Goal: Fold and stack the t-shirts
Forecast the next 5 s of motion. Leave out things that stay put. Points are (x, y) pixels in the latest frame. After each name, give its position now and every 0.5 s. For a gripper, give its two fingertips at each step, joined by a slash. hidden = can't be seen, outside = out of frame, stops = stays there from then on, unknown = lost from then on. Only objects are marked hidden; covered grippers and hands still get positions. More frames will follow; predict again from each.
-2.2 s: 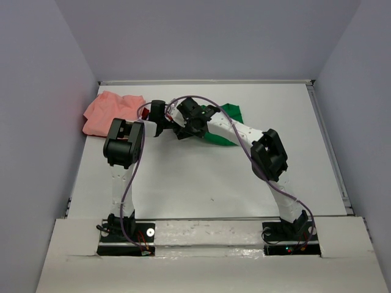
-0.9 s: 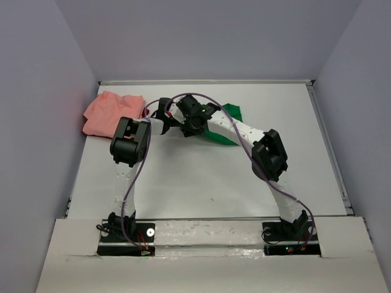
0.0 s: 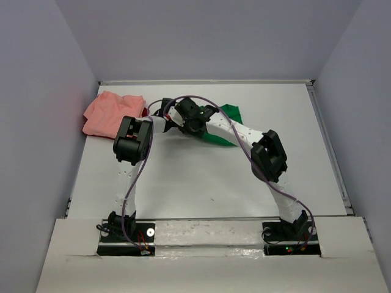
green t-shirt: (216, 125) (217, 127) (199, 121) (153, 117) (144, 114) (136, 114) (132, 109) (132, 104) (131, 102) (128, 104) (127, 106)
robot's left gripper: (204, 130)/(204, 130) (203, 130)/(203, 130) (186, 121)/(186, 121) (144, 113)/(144, 113) (136, 106)/(136, 106) (128, 105)/(128, 105) (124, 97)/(124, 97) (123, 91)/(123, 91) (122, 91)/(122, 91) (116, 90)/(116, 90) (111, 90)/(111, 90)
robot's right gripper: (199, 133)/(201, 127) (224, 127)/(234, 109) (266, 136)/(281, 122) (263, 138)/(279, 125) (262, 142)/(277, 129) (262, 142)/(277, 130) (261, 143)/(277, 130) (261, 142)/(276, 130) (261, 144)/(276, 131) (262, 144)/(276, 132) (263, 147)/(277, 134)

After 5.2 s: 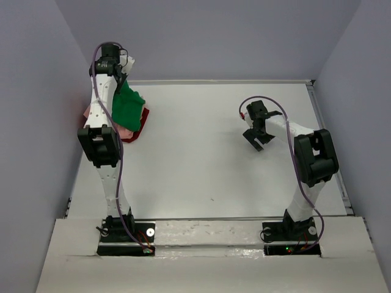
green t-shirt: (126, 107) (121, 109) (117, 109) (113, 109) stops
robot's left gripper: (111, 93)/(111, 93) (104, 98)/(104, 98) (105, 102)/(105, 102) (93, 96)/(103, 103) (64, 57)/(75, 63) (88, 89)/(88, 89) (93, 96)/(93, 96) (95, 105)/(95, 105) (94, 90)/(94, 90) (106, 84)/(106, 84) (121, 95)/(121, 95)
robot's right gripper: (264, 147)/(278, 134) (266, 150)/(280, 136) (268, 150)/(282, 136) (270, 150)/(283, 136) (268, 151)/(281, 136) (269, 148)/(274, 143) (272, 149)/(276, 145) stops

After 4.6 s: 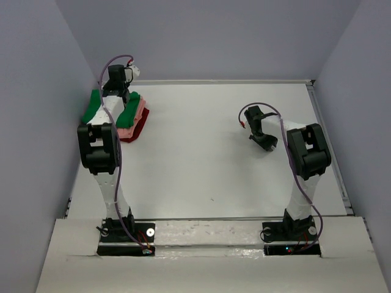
robot's left gripper: (109, 87)/(109, 87) (125, 95)/(125, 95) (129, 98)/(129, 98) (132, 105)/(132, 105) (128, 98)/(128, 98) (127, 120)/(127, 120) (127, 130)/(127, 130) (111, 88)/(121, 91) (135, 122)/(146, 127) (155, 122)/(155, 122) (159, 122)/(159, 122)
robot's right gripper: (271, 150)/(274, 147) (271, 150)/(273, 147) (273, 153)/(275, 150) (274, 153)/(275, 152) (272, 155)/(274, 153) (271, 156)/(273, 154) (271, 157)/(273, 155) (264, 148)/(278, 138) (261, 157)/(275, 148) (260, 159)/(274, 150) (262, 161)/(276, 153)

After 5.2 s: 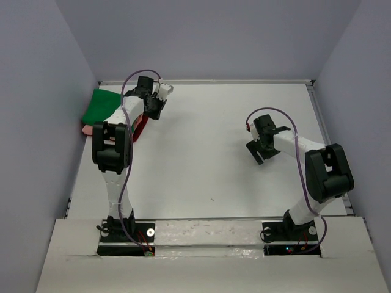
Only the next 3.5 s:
robot's left gripper: (159, 119)/(159, 119) (155, 118)/(155, 118) (152, 120)/(152, 120) (151, 117)/(151, 117) (144, 114)/(144, 114) (142, 106)/(142, 106) (149, 97)/(149, 97) (173, 95)/(181, 100)

